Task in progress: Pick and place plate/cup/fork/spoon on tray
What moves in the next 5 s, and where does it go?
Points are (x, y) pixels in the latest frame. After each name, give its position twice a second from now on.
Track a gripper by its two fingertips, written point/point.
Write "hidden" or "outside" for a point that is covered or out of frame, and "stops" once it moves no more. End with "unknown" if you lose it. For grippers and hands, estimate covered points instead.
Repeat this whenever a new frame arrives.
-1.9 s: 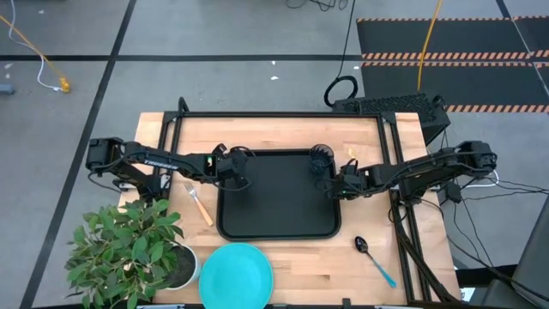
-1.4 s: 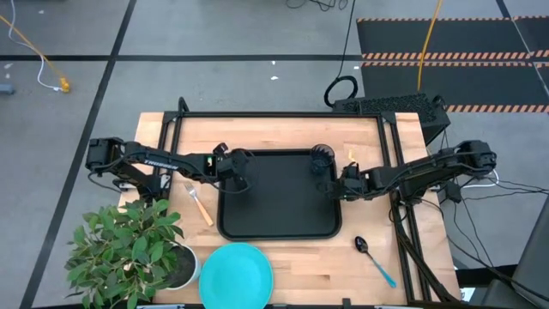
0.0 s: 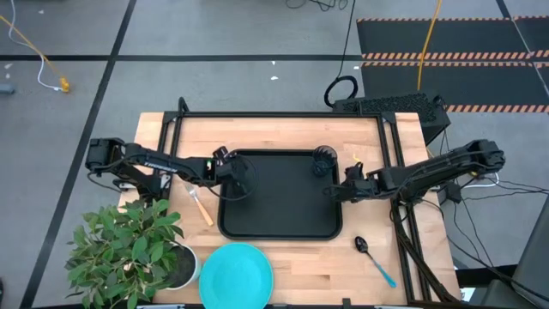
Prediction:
robot's left gripper: (243, 167)/(244, 168) (249, 169)/(250, 170) (269, 186)/(270, 188) (252, 226)/(252, 228) (253, 223)/(253, 225) (237, 235)/(237, 243) (223, 241)/(226, 251) (218, 241)/(223, 251) (220, 248)/(224, 257) (222, 248)/(225, 256) (217, 255)/(217, 255)
robot's right gripper: (333, 196)/(340, 196) (332, 212)/(337, 210) (327, 226)/(329, 220) (324, 232)/(324, 225) (307, 240)/(309, 237) (307, 240)/(308, 235) (307, 234)/(307, 227) (304, 224)/(304, 217) stops

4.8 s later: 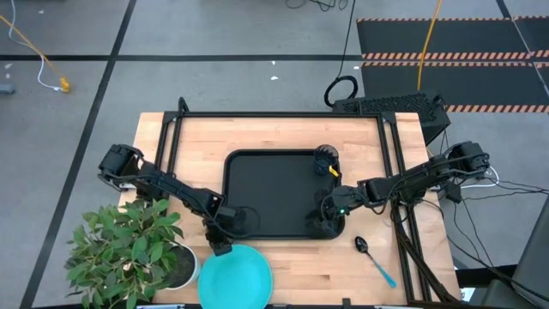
turquoise plate: (235, 279) (239, 275) (260, 251) (280, 217) (280, 204) (284, 199) stops
robot's left gripper: (219, 254)/(220, 254) (224, 249)/(224, 249) (246, 226)/(246, 226) (257, 183)/(257, 183) (254, 181)/(254, 181) (260, 176)/(262, 177) (254, 180)/(256, 182) (248, 186)/(250, 190) (270, 194)/(270, 198) (268, 186)/(269, 190) (262, 179)/(263, 183)
robot's right gripper: (305, 225)/(305, 218) (305, 225)/(305, 218) (314, 215)/(312, 208) (332, 167)/(331, 158) (331, 163)/(331, 154) (330, 158)/(331, 150) (329, 160)/(329, 151) (329, 149)/(333, 140) stops

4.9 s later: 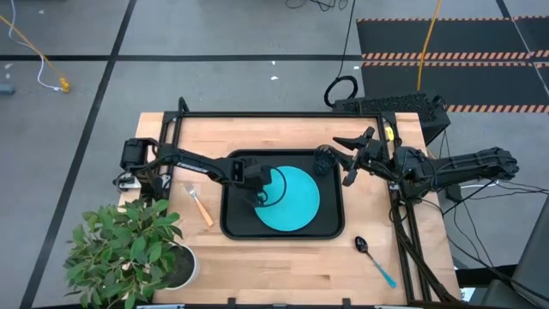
robot's left gripper: (262, 181)/(263, 185) (261, 178)/(262, 182) (234, 181)/(237, 184) (222, 184)/(226, 186) (216, 196)/(215, 201) (202, 201)/(199, 204) (198, 199)/(194, 202) (198, 201)/(195, 204) (197, 199)/(194, 202) (197, 197)/(196, 197) (214, 191)/(212, 191)
robot's right gripper: (330, 146)/(334, 138) (330, 146)/(334, 138) (330, 146)/(334, 138) (329, 149)/(333, 141) (328, 150)/(333, 141) (327, 155)/(331, 147) (327, 159)/(331, 150) (333, 142)/(339, 134) (336, 135)/(342, 127) stops

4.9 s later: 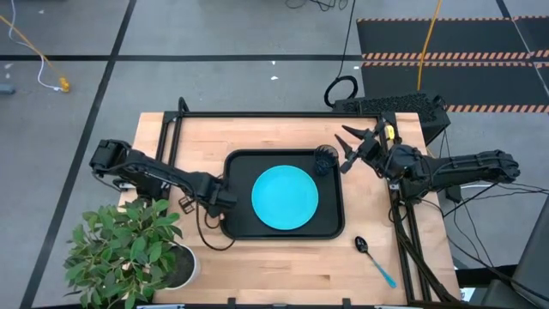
fork with wooden handle: (203, 203) (228, 197) (231, 196) stops
robot's left gripper: (207, 192)/(206, 192) (235, 189)/(233, 189) (237, 190)/(236, 190) (236, 192)/(234, 192) (235, 191)/(232, 191) (235, 192)/(231, 192) (239, 184)/(231, 185) (256, 179)/(249, 182) (287, 162)/(288, 172) (288, 138)/(290, 147) (263, 138)/(265, 147)
robot's right gripper: (336, 133)/(343, 126) (336, 135)/(342, 128) (335, 139)/(341, 131) (335, 138)/(341, 131) (335, 137)/(341, 130) (335, 137)/(341, 130) (335, 137)/(341, 130) (335, 137)/(342, 129) (325, 156)/(328, 147) (327, 151)/(331, 143) (333, 162)/(338, 155)

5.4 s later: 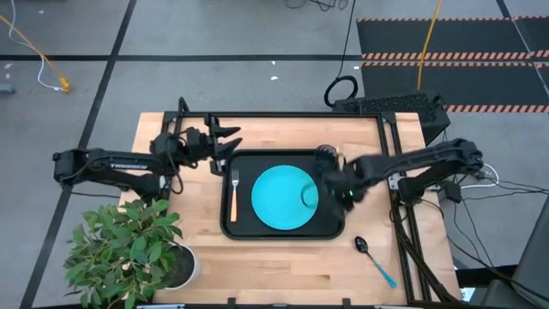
spoon with turquoise handle: (375, 261) (375, 261) (375, 261) (374, 260) (373, 259) (372, 258) (326, 228) (280, 197) (252, 192) (246, 187) (245, 189)
robot's left gripper: (241, 129)/(242, 139) (243, 134)/(244, 144) (247, 141)/(247, 151) (247, 142)/(248, 152) (248, 142)/(248, 152) (248, 142)/(248, 152) (248, 142)/(248, 152) (236, 146)/(235, 156) (234, 142)/(233, 152) stops
robot's right gripper: (346, 206)/(352, 200) (362, 243)/(369, 238) (369, 258)/(376, 254) (368, 258)/(374, 253) (369, 262)/(372, 260) (371, 249)/(371, 249) (300, 220)/(300, 220) (271, 192)/(271, 192) (250, 188)/(250, 188) (243, 183)/(243, 183) (245, 182)/(245, 182)

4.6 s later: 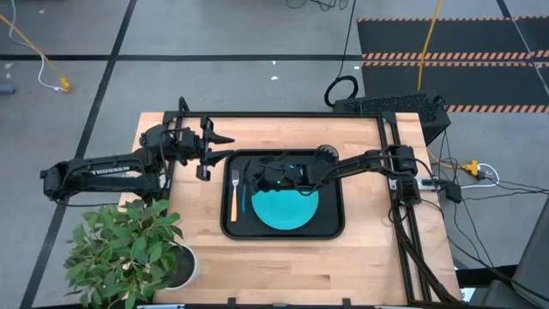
spoon with turquoise handle: (245, 185) (244, 190) (244, 194) (245, 195) (250, 197) stops
robot's left gripper: (234, 141)/(234, 151) (234, 140)/(233, 150) (234, 139)/(233, 150) (234, 139)/(233, 149) (234, 139)/(233, 149) (233, 139)/(233, 149) (236, 136)/(237, 146) (236, 138)/(239, 146) (243, 152)/(245, 159) (251, 161)/(253, 168) (251, 167)/(252, 174)
robot's right gripper: (243, 181)/(243, 181) (243, 185)/(243, 185) (241, 189)/(241, 189) (243, 188)/(243, 188) (246, 191)/(249, 190) (243, 188)/(245, 187) (244, 184)/(245, 180) (266, 176)/(266, 170) (291, 156)/(293, 150) (296, 156)/(298, 150) (296, 156)/(298, 150)

